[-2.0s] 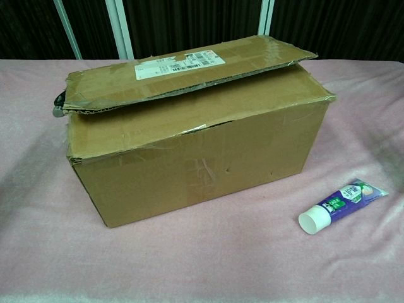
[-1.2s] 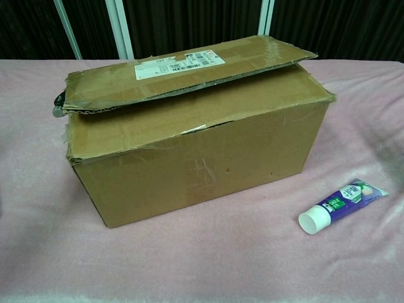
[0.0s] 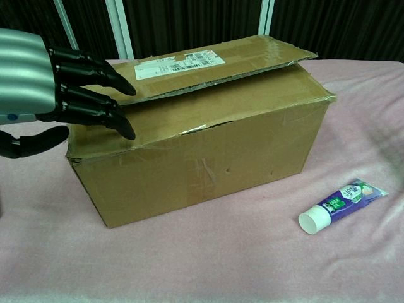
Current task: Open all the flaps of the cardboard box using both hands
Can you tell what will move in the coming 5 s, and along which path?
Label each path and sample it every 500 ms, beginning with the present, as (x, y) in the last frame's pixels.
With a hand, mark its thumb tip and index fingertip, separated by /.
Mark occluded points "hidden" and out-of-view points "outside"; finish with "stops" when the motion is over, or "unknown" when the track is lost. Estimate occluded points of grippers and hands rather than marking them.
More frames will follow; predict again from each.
brown cardboard box: (197, 126) (197, 125) (194, 116) (195, 121) (197, 126) stops
left robot hand: (66, 131)/(133, 138) (60, 112)/(122, 120) outside outside outside outside outside outside outside outside outside
right robot hand: outside outside outside outside outside outside outside (229, 27)/(191, 16) (211, 35)/(177, 21) (199, 52)/(178, 44) (199, 57)/(182, 46)

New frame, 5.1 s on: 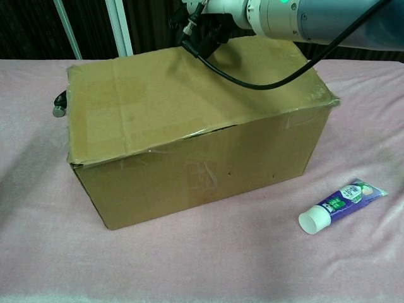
brown cardboard box: (199, 126) (193, 112) (186, 105) (182, 103) (188, 110) (200, 144) (206, 159) stops
left robot hand: outside outside outside outside outside outside outside outside (159, 33)/(190, 52) (187, 57)/(208, 82) (185, 47)/(198, 77)
right robot hand: (199, 57)/(183, 45) (210, 21)/(193, 13) outside outside outside outside outside outside outside outside outside

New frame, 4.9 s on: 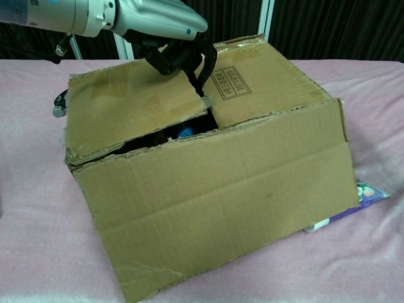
brown cardboard box: (206, 159) (205, 156) (205, 153) (199, 153) (194, 155) (198, 160) (200, 160) stops
left robot hand: (189, 56)/(199, 85) (172, 11)/(193, 44) (120, 1)/(140, 10) outside outside outside outside outside outside outside outside
right robot hand: outside outside outside outside outside outside outside outside (248, 49)/(219, 60) (196, 105)/(174, 114) (206, 109)/(197, 114)

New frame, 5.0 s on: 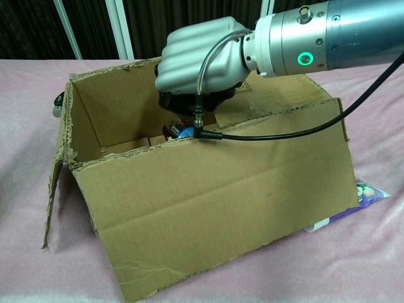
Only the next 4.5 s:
brown cardboard box: (203, 160) (203, 160) (207, 158) (209, 155) (215, 146) (217, 144) (232, 131) (232, 131) (234, 130) (237, 129)
right robot hand: (206, 109)/(197, 114) (226, 87)/(213, 92) (247, 62)/(231, 67) (269, 35)/(250, 42) (287, 17)/(268, 27) (301, 4)/(279, 12) outside outside outside outside

